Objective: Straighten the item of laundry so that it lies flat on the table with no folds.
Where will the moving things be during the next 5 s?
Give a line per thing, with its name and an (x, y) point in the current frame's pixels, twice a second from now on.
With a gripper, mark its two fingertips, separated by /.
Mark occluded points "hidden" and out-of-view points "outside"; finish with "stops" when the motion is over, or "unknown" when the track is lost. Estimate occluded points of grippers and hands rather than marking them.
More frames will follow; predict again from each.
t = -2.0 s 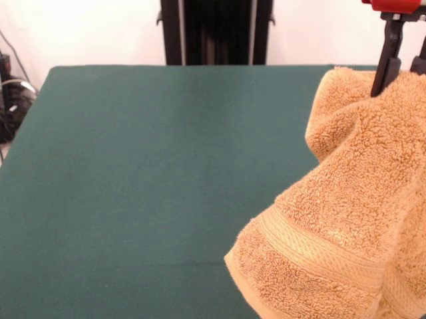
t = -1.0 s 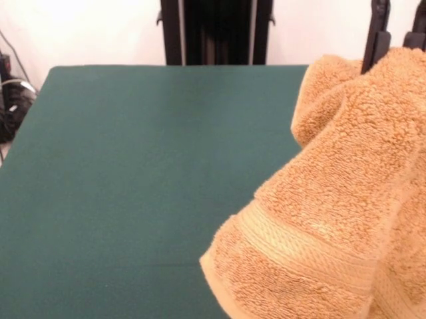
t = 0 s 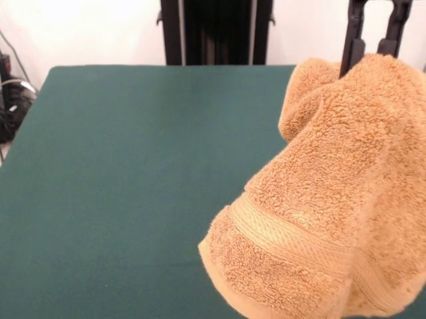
orange towel: (336, 195) (318, 198) (306, 202) (286, 289) stops
gripper: (368, 84)/(360, 84) (336, 93)/(328, 92) (326, 98)/(319, 98) (349, 91)/(301, 88) (350, 90)/(302, 87) (354, 95)/(306, 93) (346, 122)/(300, 119) (310, 159)/(265, 154) (261, 202)/(220, 197) (232, 242)/(195, 237) (231, 250)/(196, 247)

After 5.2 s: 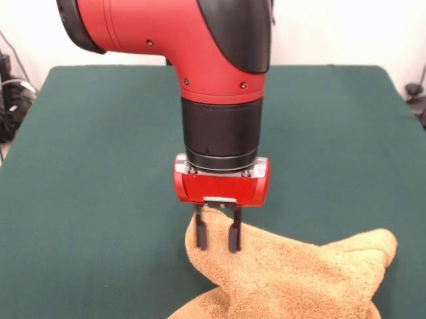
gripper: (232, 250)/(207, 248) (224, 249)/(224, 249) (231, 248)/(217, 247) (243, 245)/(211, 242) (228, 244)/(197, 242) (229, 254)/(203, 252) (219, 255)/(219, 255) (221, 255)/(219, 255) (246, 255)/(217, 254) (246, 258)/(217, 257) (255, 267)/(224, 267)

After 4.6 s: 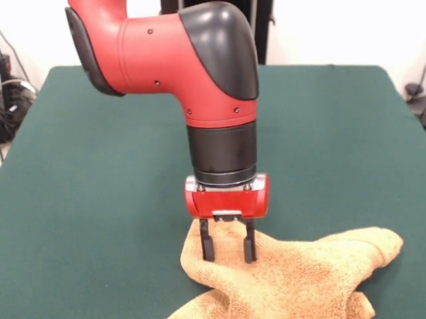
gripper: (248, 262)/(217, 261) (253, 267)/(222, 266) (237, 267)/(237, 267) (242, 262)/(242, 262) (303, 212)/(272, 213) (298, 170)/(267, 172) (294, 187)/(266, 188) (300, 199)/(275, 201) (267, 175)/(240, 176) (256, 145)/(226, 144) (257, 154)/(226, 153)

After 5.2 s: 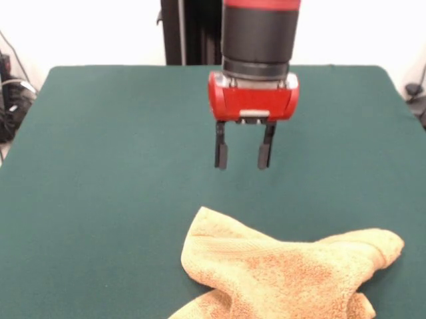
orange towel: (281, 289) (281, 289) (281, 289) (281, 289) (281, 289) (281, 289) (280, 289) (281, 290) (284, 290) (288, 290) (278, 262)
gripper: (259, 167)/(228, 167) (264, 196)/(235, 197) (273, 203)/(246, 205) (265, 203)/(237, 204) (254, 198)/(223, 198) (230, 216)/(199, 215) (224, 242)/(195, 242) (225, 245)/(196, 245) (218, 245)/(218, 245) (224, 238)/(224, 238) (266, 155)/(266, 155)

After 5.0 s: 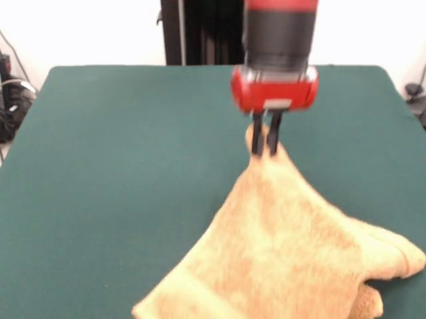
orange towel: (278, 262) (262, 221) (250, 215) (244, 219) (232, 217) (210, 214) (204, 217) stops
gripper: (266, 155)/(266, 155) (258, 86)/(258, 86) (213, 92)/(213, 92) (201, 105)/(201, 105) (173, 114)/(173, 114) (120, 129)/(120, 129) (121, 145)/(95, 140) (145, 140)/(118, 136) (204, 127)/(177, 123) (287, 140)/(260, 137) (285, 184)/(259, 182)

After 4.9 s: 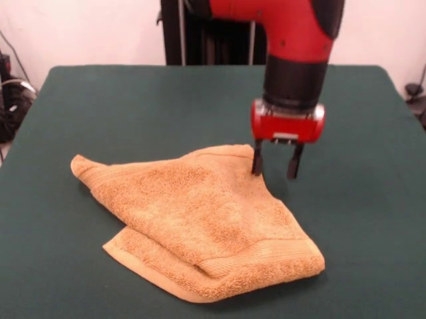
gripper: (289, 175)/(263, 172) (278, 196)/(253, 193) (277, 196)/(252, 192) (275, 139)/(247, 135) (244, 80)/(214, 75) (233, 93)/(205, 89) (254, 114)/(229, 111) (271, 127)/(247, 124) (274, 147)/(251, 144) stops

